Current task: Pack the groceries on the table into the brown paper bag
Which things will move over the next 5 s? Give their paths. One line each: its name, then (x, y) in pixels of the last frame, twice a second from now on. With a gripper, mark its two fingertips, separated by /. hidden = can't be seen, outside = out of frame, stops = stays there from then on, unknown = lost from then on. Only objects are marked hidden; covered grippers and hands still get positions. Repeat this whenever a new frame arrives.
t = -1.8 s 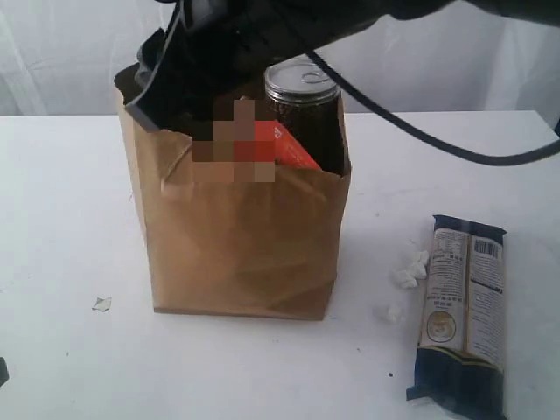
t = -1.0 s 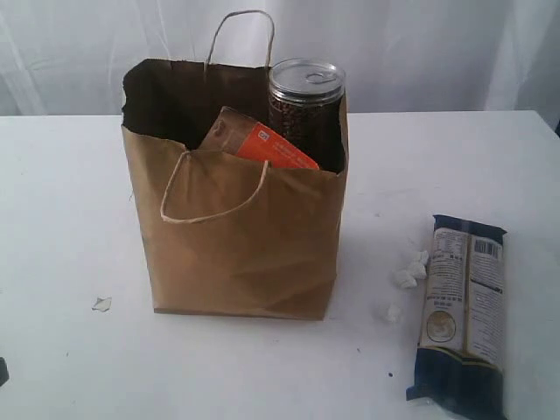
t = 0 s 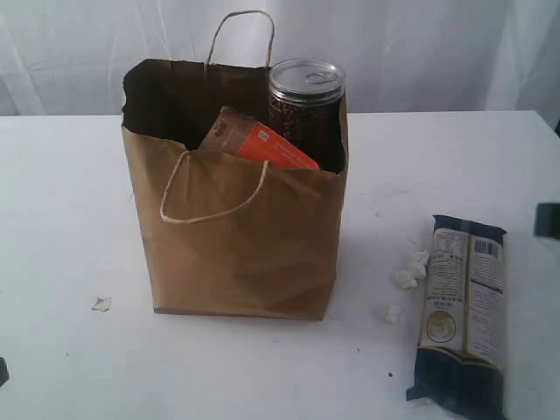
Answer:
blue and white spaghetti packet: (462, 315) (462, 315) (462, 315) (462, 315) (462, 315) (461, 315) (476, 283) (492, 169) (459, 41) (337, 8) (197, 17)
robot's right gripper: outside (452, 282)/(527, 300) (429, 289)/(499, 302) (421, 300)/(506, 313) (422, 305)/(504, 318) (423, 317)/(492, 328) (454, 298)/(492, 306) (492, 181)/(533, 185) outside outside outside

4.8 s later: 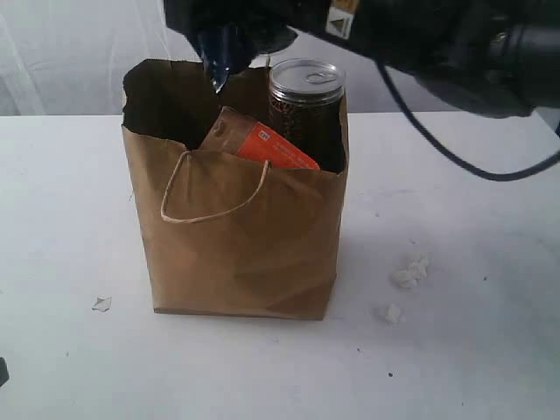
blue and white spaghetti packet: (219, 13) (165, 23) (133, 23) (317, 20) (555, 93) (549, 295) (536, 324) (524, 354) (516, 372) stops
robot's right gripper: outside outside outside outside outside (557, 334)/outside (524, 354)/outside (479, 374)/(549, 379) (470, 281)/(541, 283) (453, 286)/(526, 286) (463, 289)/(537, 287)

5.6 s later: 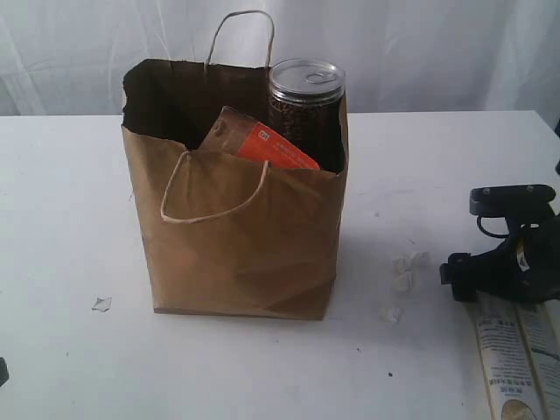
blue and white spaghetti packet: (522, 372) (523, 371) (524, 371) (528, 371) (519, 243) (541, 118) (420, 27) (304, 9) (237, 9) (203, 13) (188, 31)
robot's right gripper: (461, 294)/(535, 293) (480, 301)/(557, 299) (475, 302)/(535, 304) (484, 284)/(520, 285) (524, 127)/outside outside outside stops

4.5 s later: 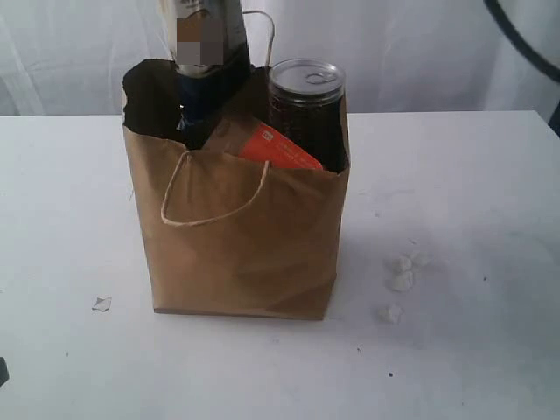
blue and white spaghetti packet: (203, 13) (188, 31) (173, 48) (157, 66) (165, 74) (172, 82) (179, 89) (186, 88) (193, 87) (206, 99) (210, 100)
robot's right gripper: outside outside outside outside outside outside outside outside outside (164, 34)/(227, 18) (181, 36)/(243, 20)

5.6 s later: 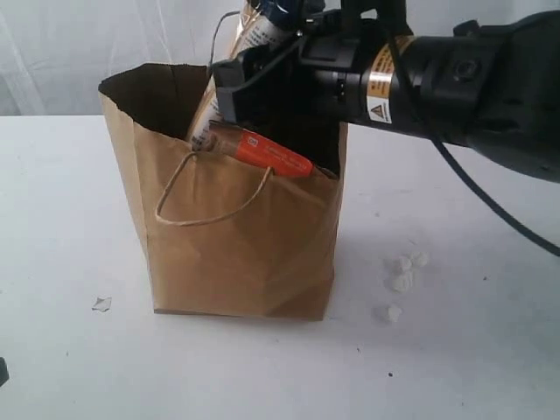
blue and white spaghetti packet: (229, 105) (234, 106) (238, 107) (242, 108) (245, 109) stops
robot's right gripper: (214, 69)/(275, 53) (230, 63)/(293, 49) (253, 45)/(313, 34) (292, 33)/(355, 23) (300, 46)/(366, 39) (339, 86)/(407, 74) (468, 149)/(546, 139) (493, 225)/(537, 218) (457, 232)/(495, 226) (424, 230)/(456, 226) (413, 247)/(445, 246)

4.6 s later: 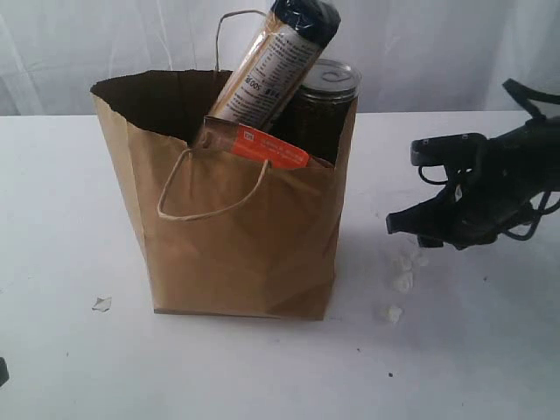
small white candy: (421, 259) (421, 259) (420, 250) (419, 241) hidden hidden hidden hidden hidden hidden hidden
robot's right gripper: (421, 238)/(453, 235) (407, 245)/(439, 245) (401, 252)/(432, 254) (414, 235)/(422, 236) (475, 113)/(484, 113) (422, 38)/(432, 38) (311, 90)/(320, 88) (284, 83)/(337, 73) (412, 46)/(473, 27) (497, 181)/(556, 165) (403, 248)/(446, 245)

